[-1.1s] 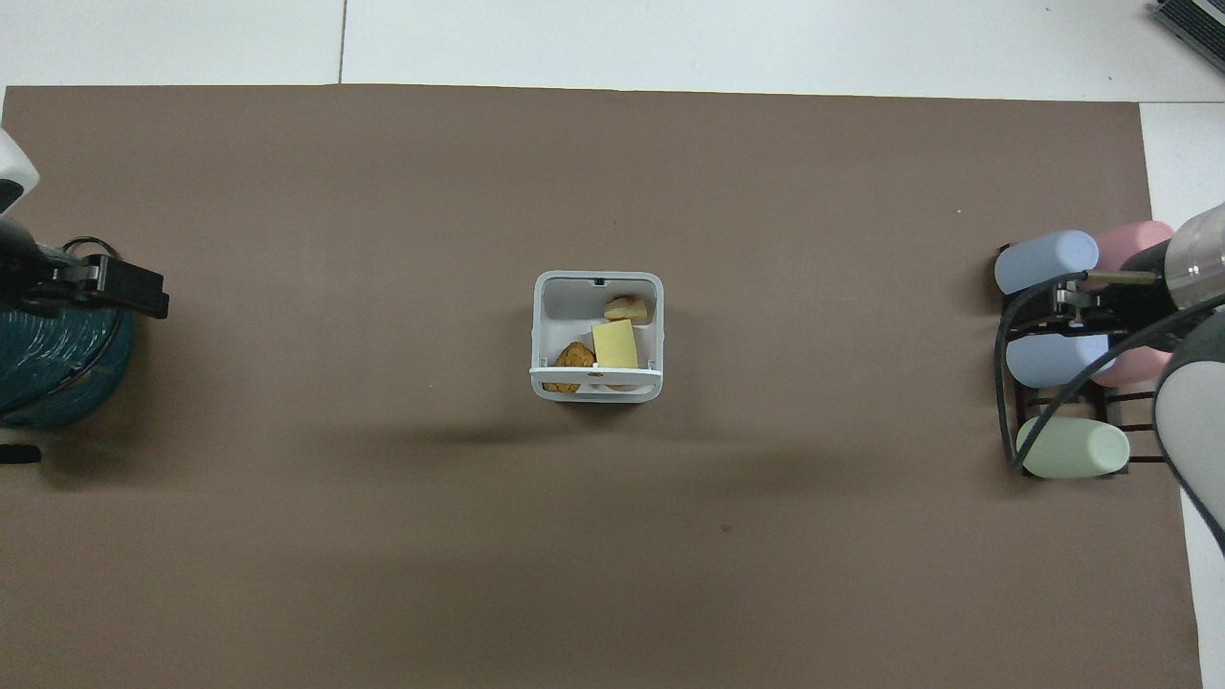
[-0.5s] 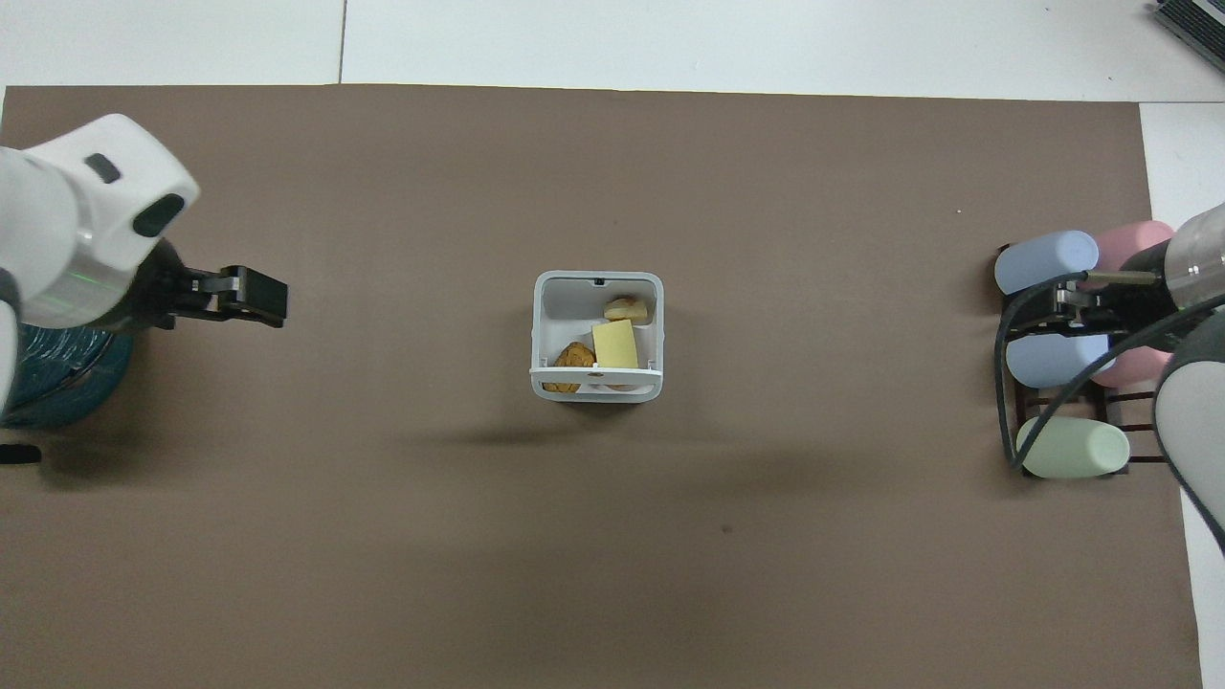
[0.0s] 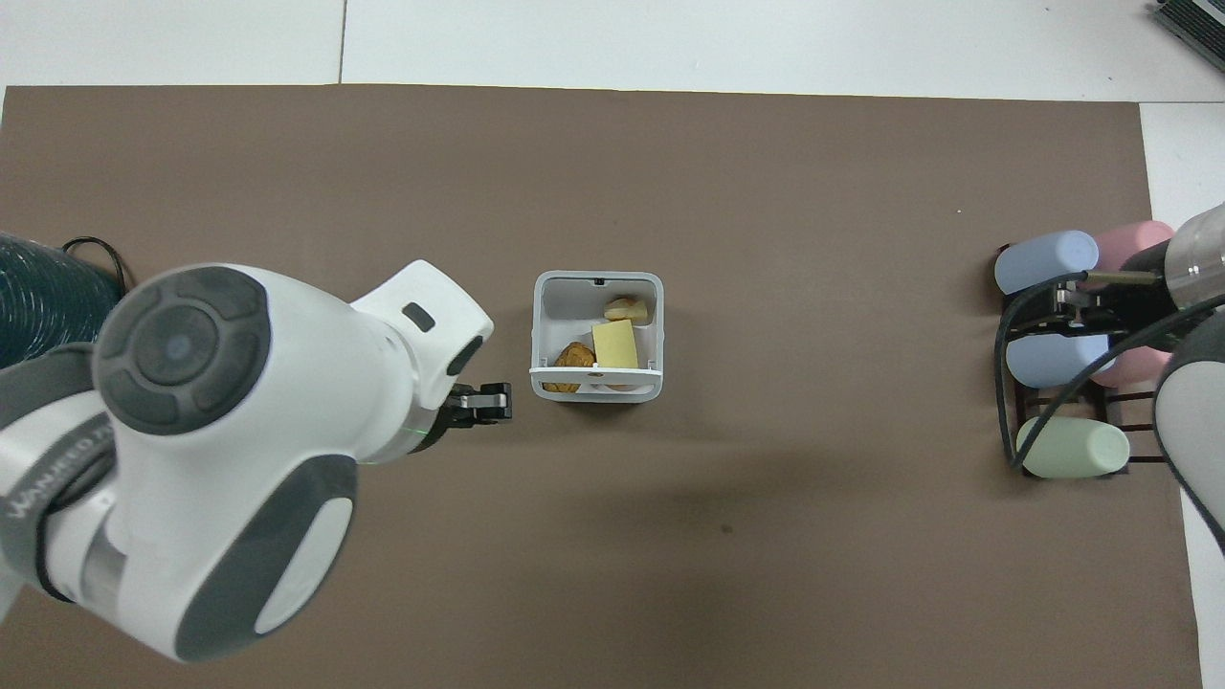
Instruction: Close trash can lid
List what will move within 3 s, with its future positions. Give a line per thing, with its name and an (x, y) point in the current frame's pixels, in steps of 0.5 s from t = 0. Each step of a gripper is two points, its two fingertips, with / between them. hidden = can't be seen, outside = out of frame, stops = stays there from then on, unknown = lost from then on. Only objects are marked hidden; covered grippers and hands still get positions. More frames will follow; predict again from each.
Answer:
white trash can lid: (597, 379) (597, 368) (597, 349) (597, 335) stops
left gripper: (507, 394)/(507, 411) (591, 383)/(593, 398) (618, 334)/(622, 348) (619, 297)/(625, 310) (625, 280)/(631, 293) (556, 258)/(558, 272) (457, 237)/(457, 253)

